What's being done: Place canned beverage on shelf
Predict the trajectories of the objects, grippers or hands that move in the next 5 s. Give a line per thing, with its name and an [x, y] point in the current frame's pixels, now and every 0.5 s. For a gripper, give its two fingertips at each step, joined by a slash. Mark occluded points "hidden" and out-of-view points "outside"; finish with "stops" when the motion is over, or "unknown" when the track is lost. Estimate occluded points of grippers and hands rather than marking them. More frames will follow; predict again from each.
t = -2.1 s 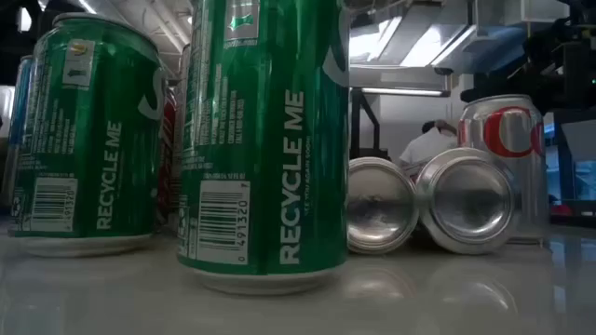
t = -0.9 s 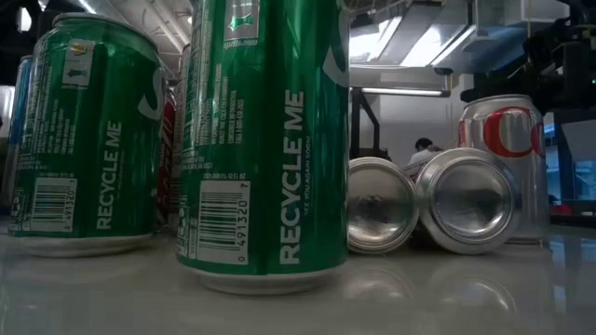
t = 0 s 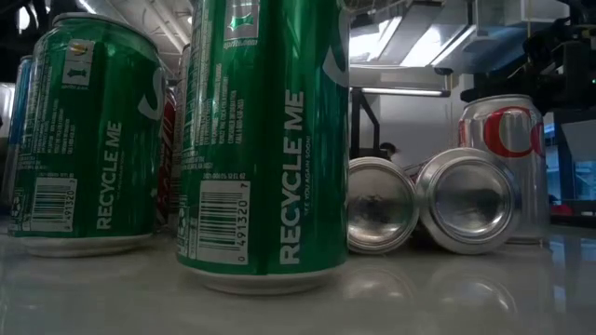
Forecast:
left gripper: outside outside outside outside outside outside outside outside outside [184, 43]/[261, 33] [177, 68]/[270, 63]

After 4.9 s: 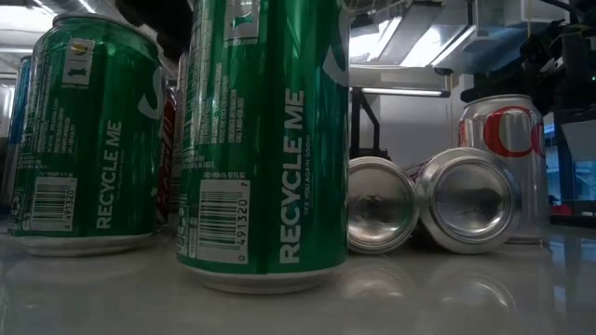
silver-bottomed soda can: [376, 205] [376, 205] [376, 205] [376, 205] [393, 205] [391, 205] [379, 205] [324, 202] [209, 197] stops
silver-bottomed soda can: [463, 200] [463, 200] [463, 200] [465, 200] [480, 200] [478, 200] [469, 200] [447, 200] [412, 199] [393, 199] [393, 199]
silver Diet Coke can: [503, 169] [503, 169] [503, 169] [503, 169] [510, 169] [513, 169] stops
left gripper: [177, 65]/[270, 61] [177, 79]/[270, 74] [179, 93]/[265, 91] [184, 93]/[263, 91] [189, 58]/[266, 56] outside outside outside outside outside outside

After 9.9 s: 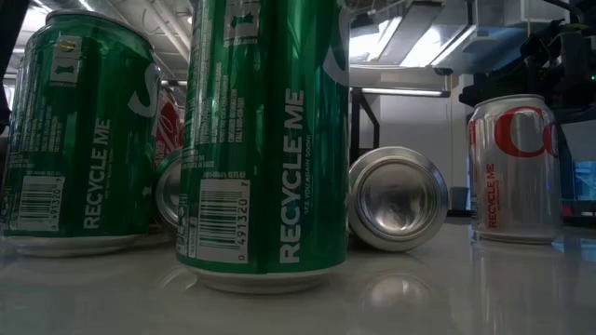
right gripper: [460, 97]/[476, 80] [460, 98]/[476, 81] [460, 98]/[476, 81] [460, 98]/[476, 81] [460, 98]/[476, 81] [460, 98]/[476, 81] [460, 98]/[476, 81] [460, 98]/[476, 81] [459, 98]/[475, 81] [458, 90]/[469, 79] [458, 86]/[465, 60]

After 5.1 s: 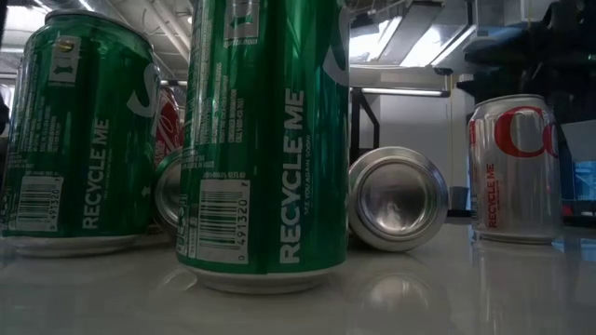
right gripper: [458, 86]/[465, 56] [431, 29]/[465, 34] outside [177, 50]/[233, 51] [177, 50]/[233, 51] [177, 50]/[233, 51] [178, 52]/[234, 54] [185, 55]/[238, 56] [186, 58]/[240, 60] [186, 58]/[240, 60] [173, 63]/[237, 65]

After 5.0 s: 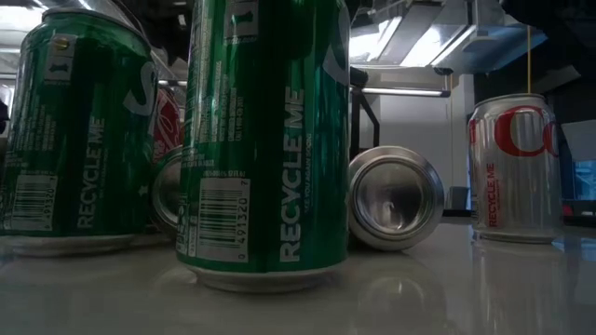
right gripper: [173, 63]/[237, 65] [173, 67]/[237, 67] [174, 68]/[237, 68] [175, 69]/[237, 69] [175, 69]/[237, 69] [173, 67]/[237, 67] [173, 65]/[237, 65] [173, 65]/[237, 65] [173, 65]/[237, 65] [179, 58]/[240, 60] [184, 55]/[242, 56]

